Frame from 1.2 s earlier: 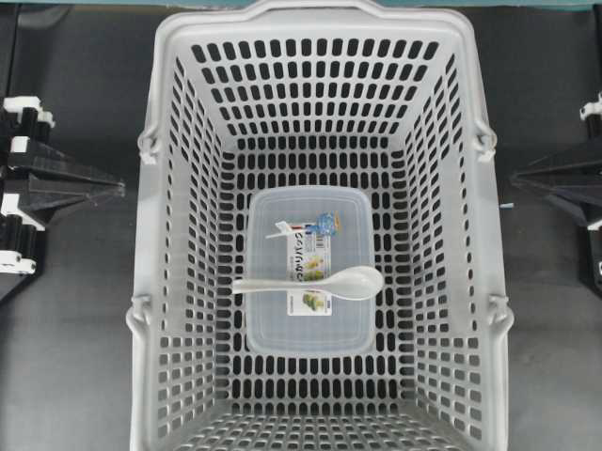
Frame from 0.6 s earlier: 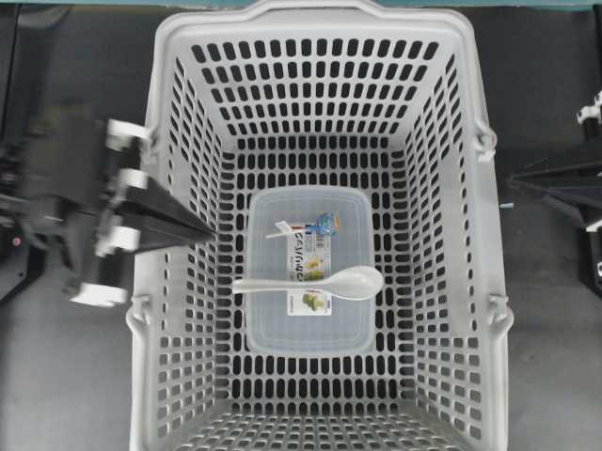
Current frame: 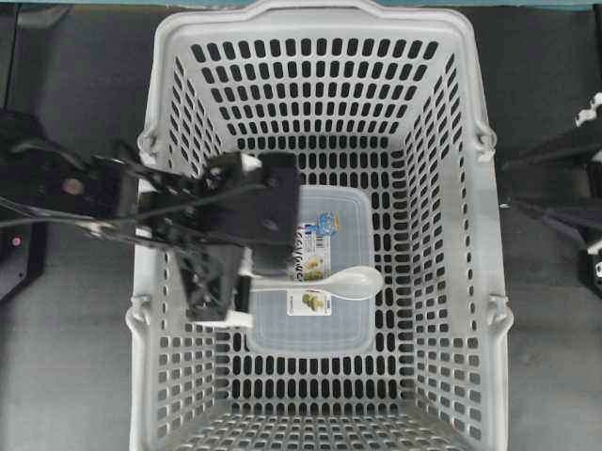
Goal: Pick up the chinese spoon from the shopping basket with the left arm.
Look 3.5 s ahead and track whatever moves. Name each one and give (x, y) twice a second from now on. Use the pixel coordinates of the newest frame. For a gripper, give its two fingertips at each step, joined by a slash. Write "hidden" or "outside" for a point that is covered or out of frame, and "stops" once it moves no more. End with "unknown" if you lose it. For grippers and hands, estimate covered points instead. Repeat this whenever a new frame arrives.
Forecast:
white chinese spoon: (312, 284) (312, 284) (312, 284) (314, 275) (316, 266) (318, 246) stops
robot's left gripper: (287, 258)/(286, 264) (306, 244)/(300, 313) (308, 257)/(302, 320) (304, 282)/(303, 296) (308, 258)/(307, 274) (312, 230)/(312, 248) stops

